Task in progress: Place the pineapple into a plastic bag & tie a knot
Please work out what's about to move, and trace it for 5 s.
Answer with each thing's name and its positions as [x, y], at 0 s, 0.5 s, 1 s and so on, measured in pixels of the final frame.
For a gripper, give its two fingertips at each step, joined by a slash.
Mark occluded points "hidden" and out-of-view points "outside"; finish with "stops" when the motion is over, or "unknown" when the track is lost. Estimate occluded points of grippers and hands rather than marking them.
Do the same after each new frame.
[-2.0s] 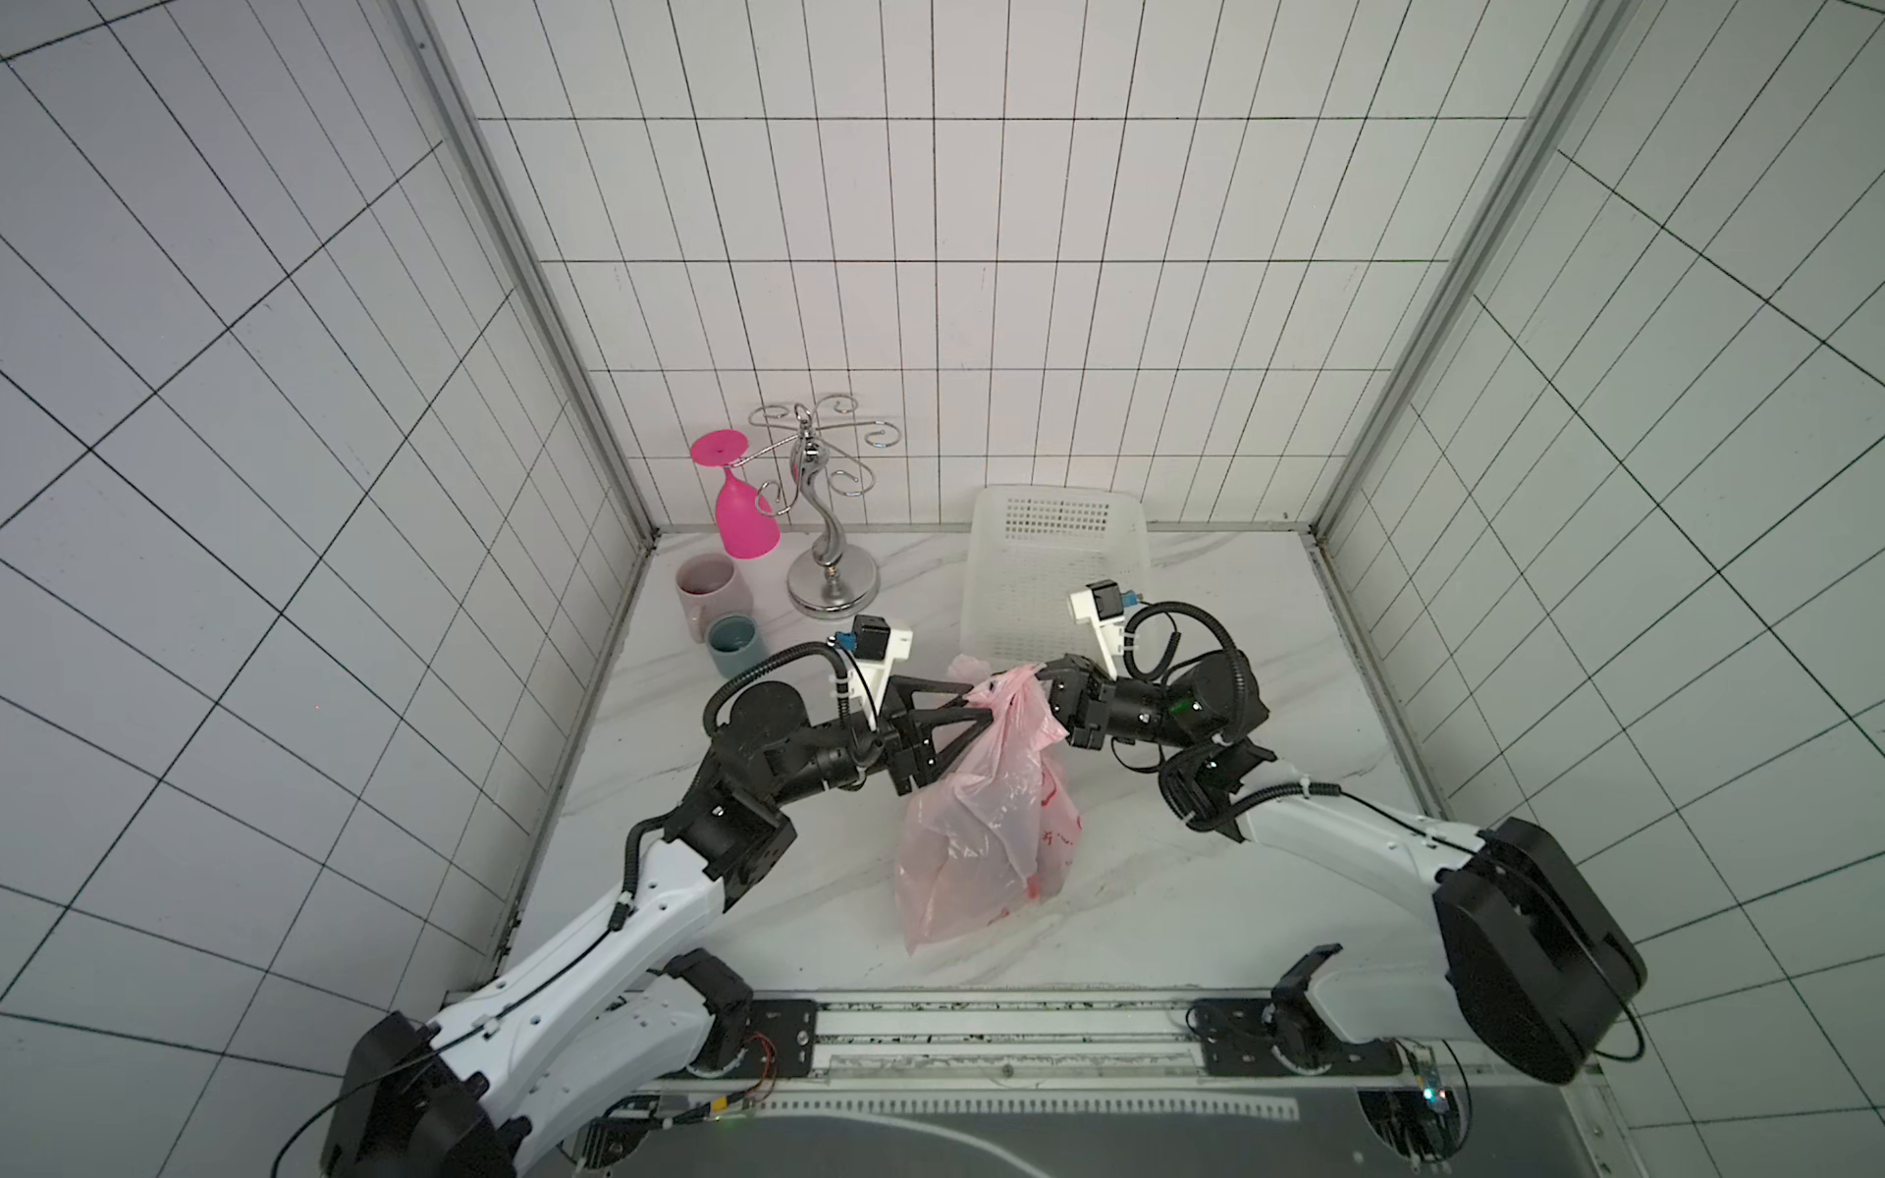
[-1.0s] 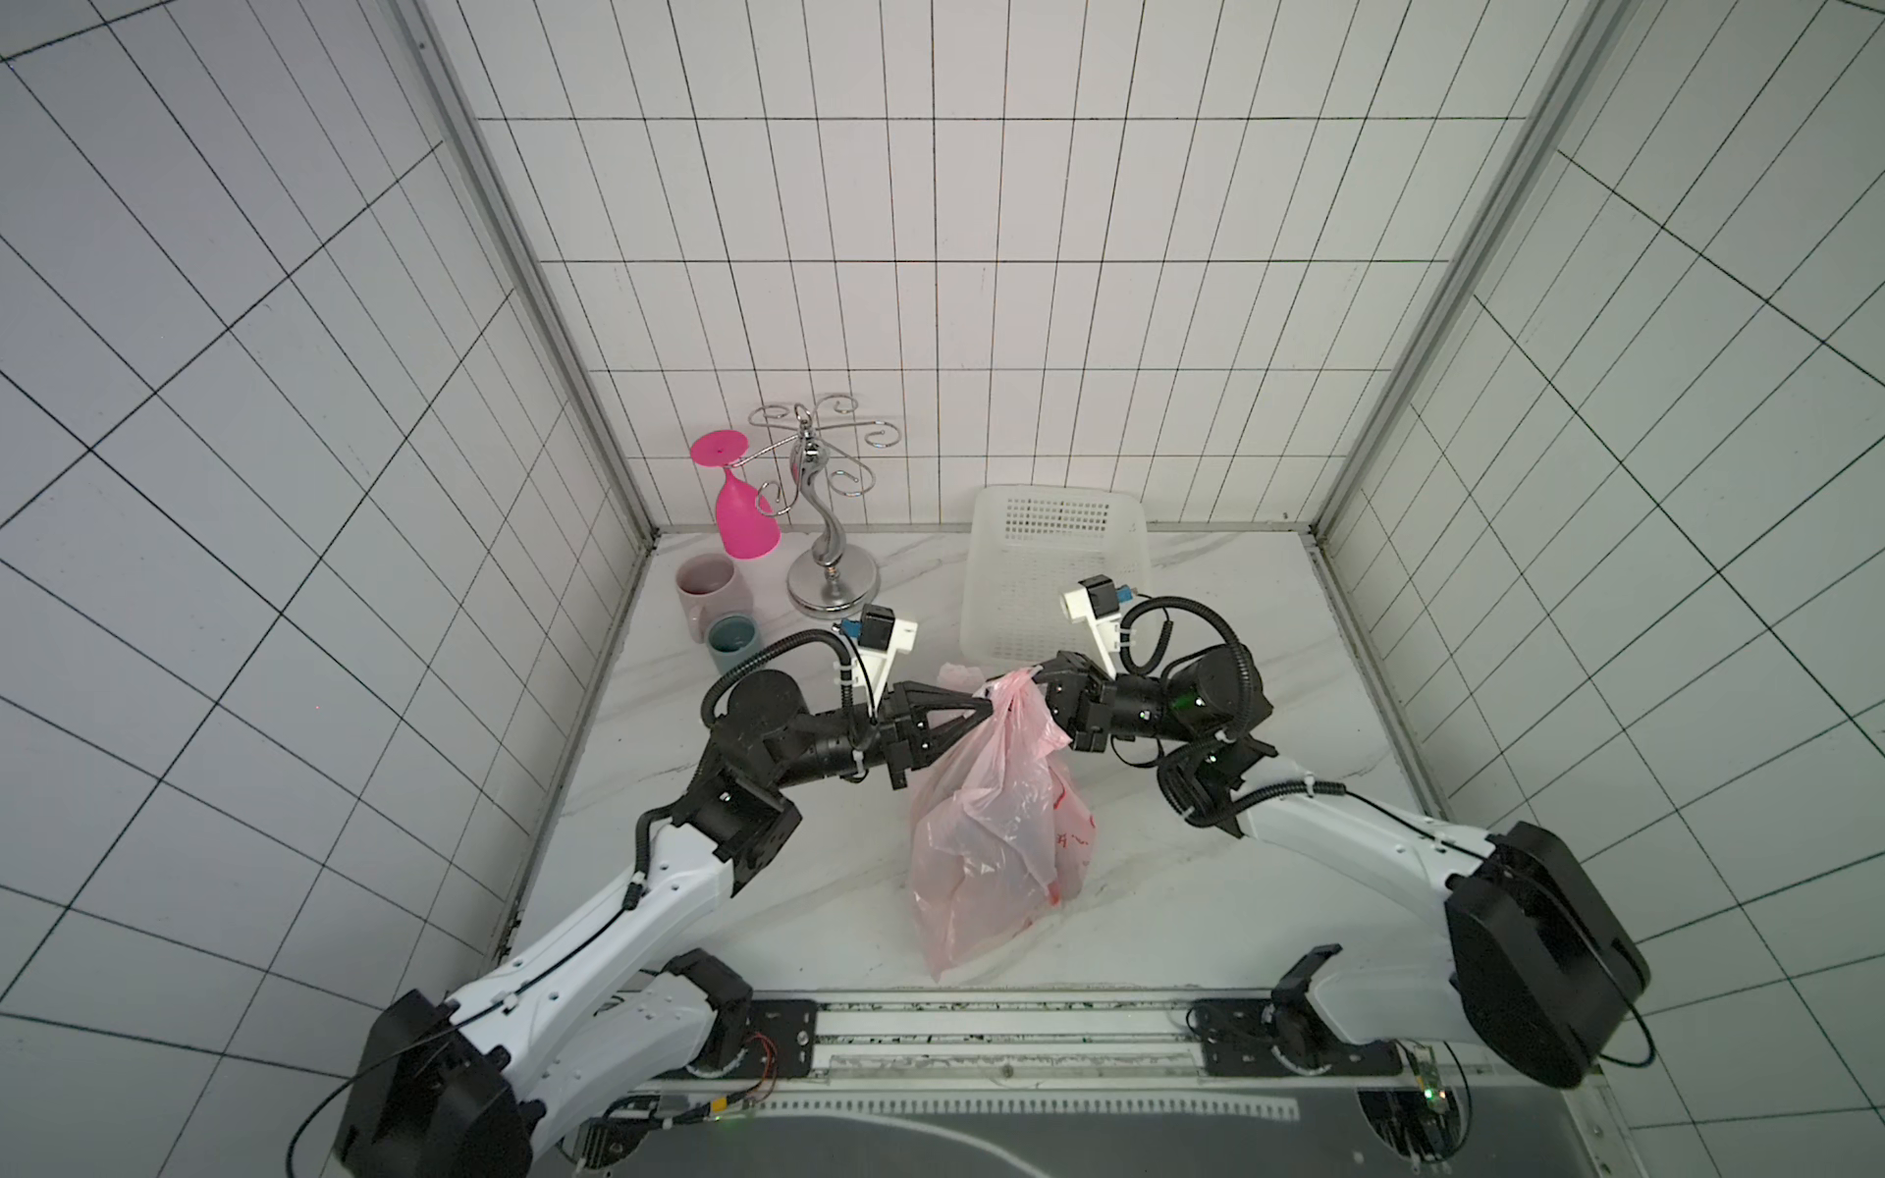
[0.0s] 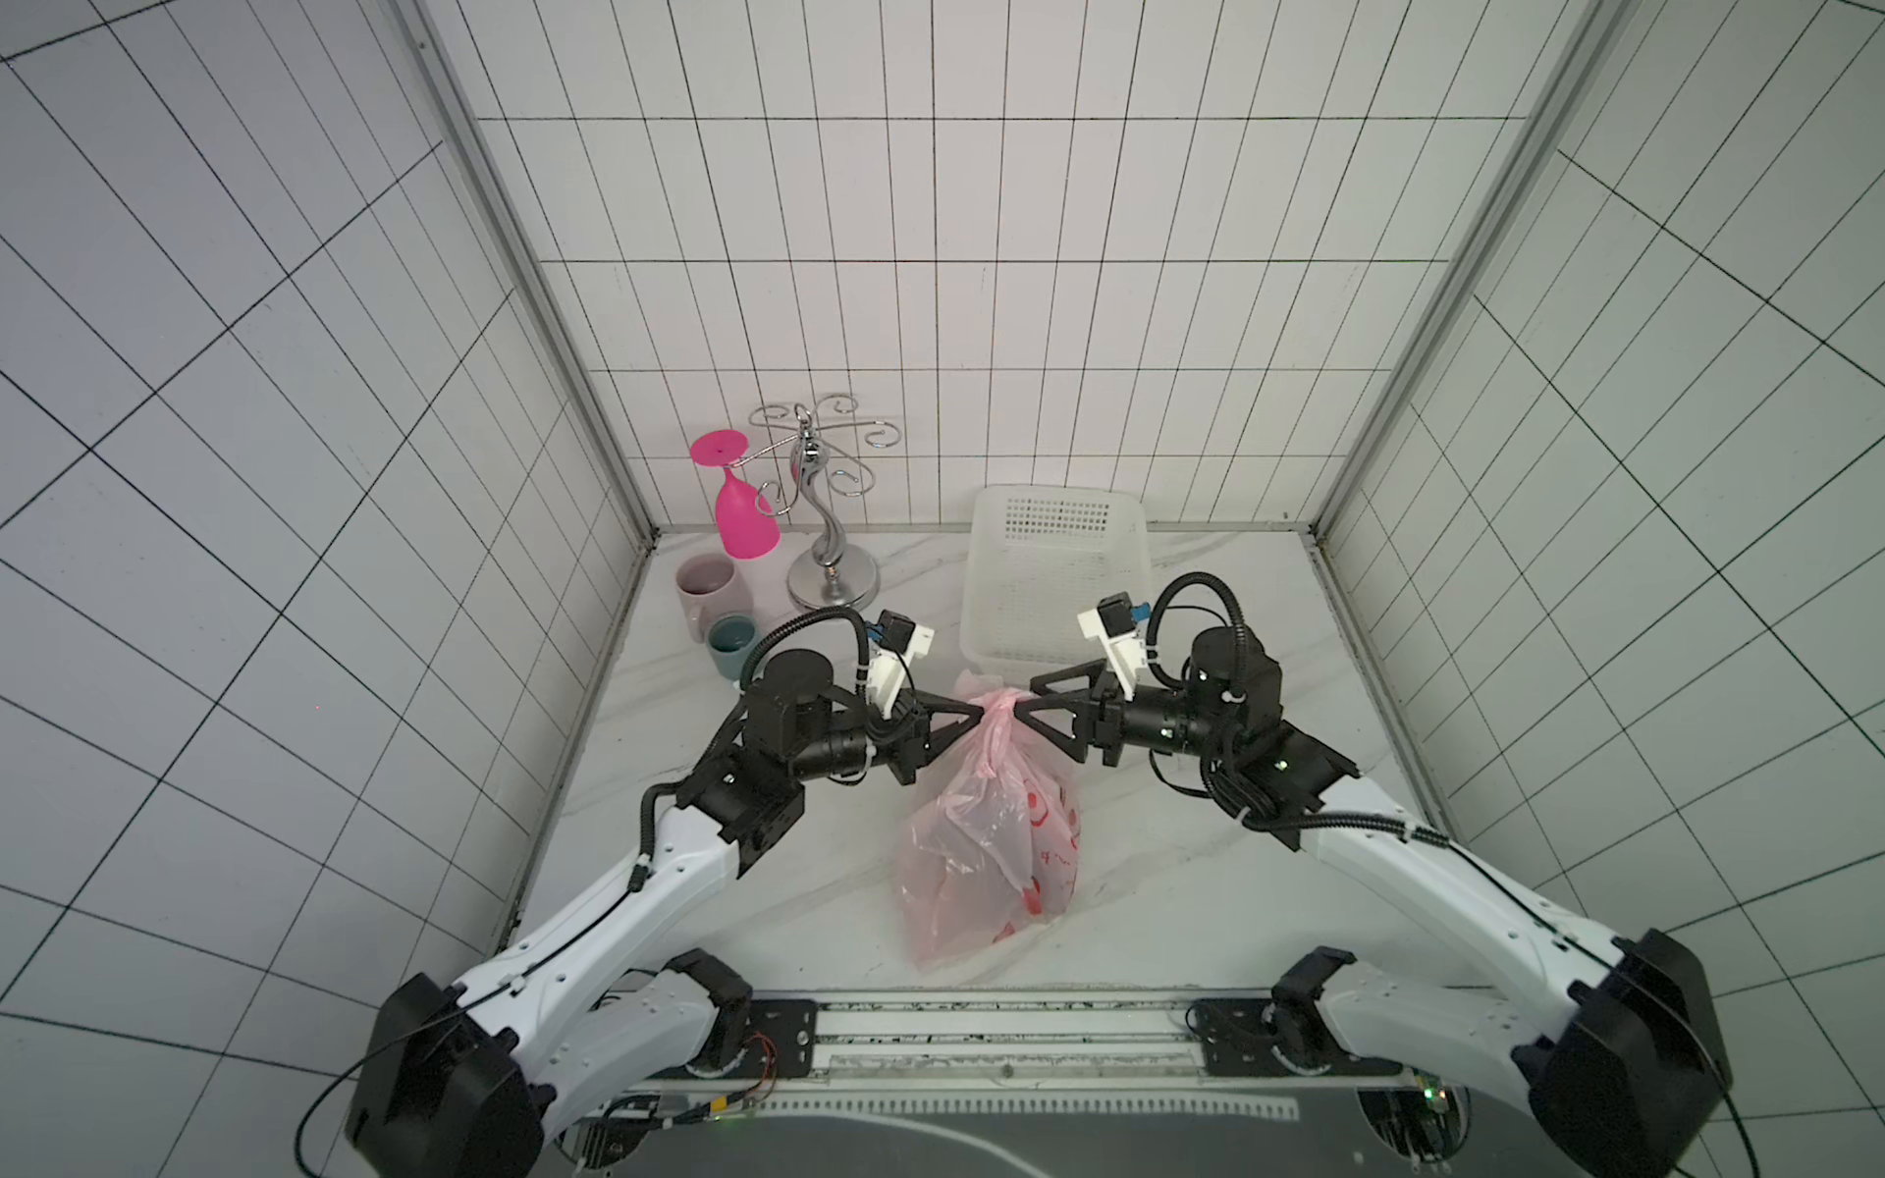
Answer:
pink plastic bag: [993, 830] [991, 830] [985, 825] [975, 813] [960, 800] [951, 779] [945, 762] [926, 759] [922, 766] [922, 769] [946, 783]
robot's left gripper: [980, 712]/[981, 712] [975, 709]/[975, 709] [970, 712]/[971, 712] [948, 686]/[949, 686] [943, 674]/[943, 674] [941, 663]/[941, 663] [937, 669]/[937, 670] [918, 676]/[919, 677] [916, 673]/[918, 674] [873, 664]/[873, 664] [867, 669]/[867, 669]
robot's right gripper: [1015, 710]/[1030, 686] [1010, 764]/[1026, 732] [990, 774]/[996, 765] [1017, 759]/[1018, 758] [1015, 741]/[1016, 740] [962, 675]/[963, 674] [941, 660]/[942, 659] [947, 668]/[948, 667] [945, 670]/[946, 669] [966, 674]/[967, 673] [995, 696]/[997, 695]

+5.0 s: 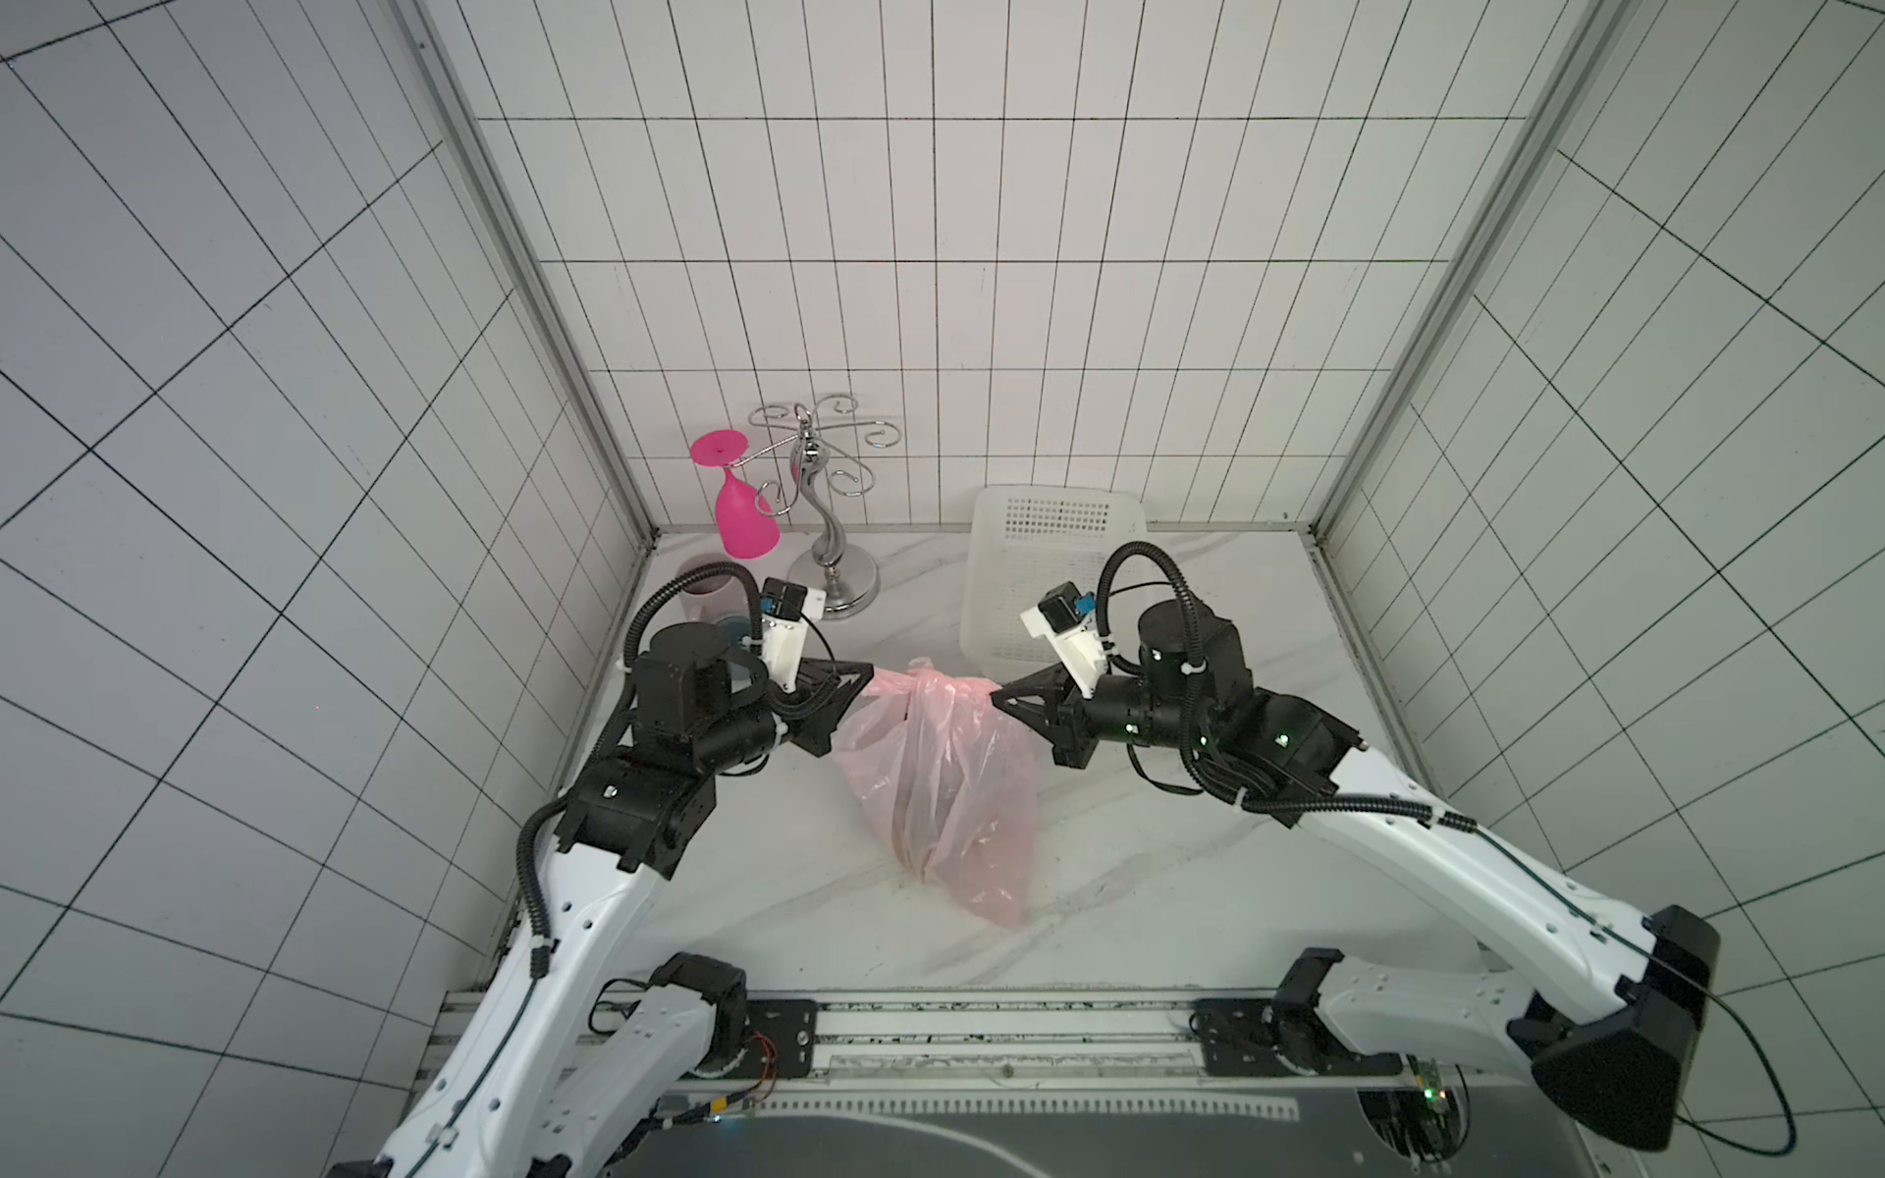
robot's right gripper: [995, 696]/[997, 695] [986, 705]/[989, 701] [970, 714]/[996, 683] [1009, 711]/[1036, 682] [1005, 714]/[1024, 694] [1003, 749]/[1018, 733] [1000, 721]/[1012, 712] [990, 717]/[996, 714] [994, 714]/[994, 714] [1035, 723]/[1035, 722] [1080, 748]/[1080, 747]

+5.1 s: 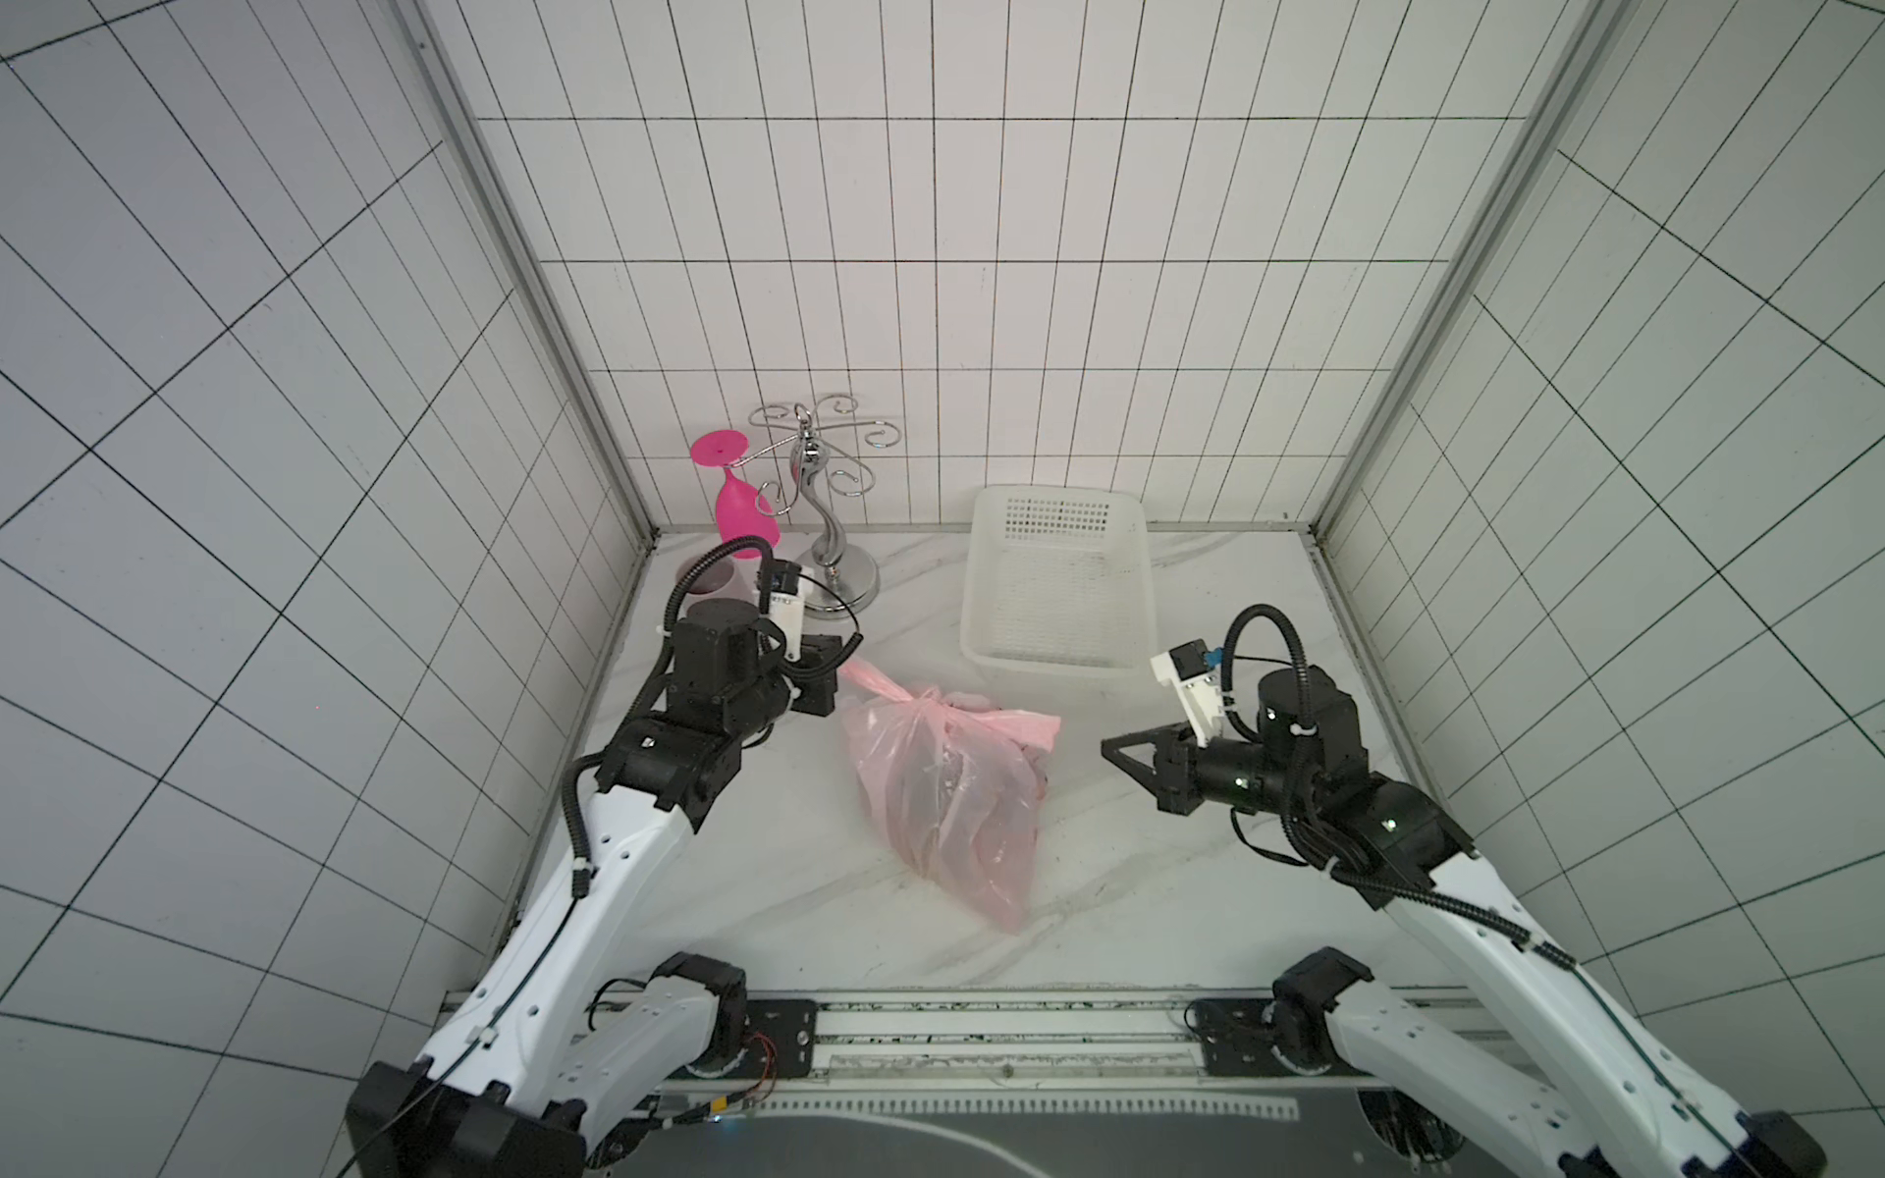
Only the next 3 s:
pink plastic bag: [951, 789] [910, 789] stops
robot's left gripper: [836, 643]/[837, 643] [774, 619]/[816, 620] [715, 595]/[794, 595] [685, 729]/[759, 708] [719, 698]/[789, 689] [725, 668]/[795, 660] [724, 671]/[794, 663]
robot's right gripper: [1102, 749]/[1103, 749] [1118, 757]/[1142, 756] [1164, 661]/[1225, 679] [1263, 676]/[1336, 698] [1258, 694]/[1322, 709] [1218, 689]/[1294, 697] [1229, 687]/[1304, 700]

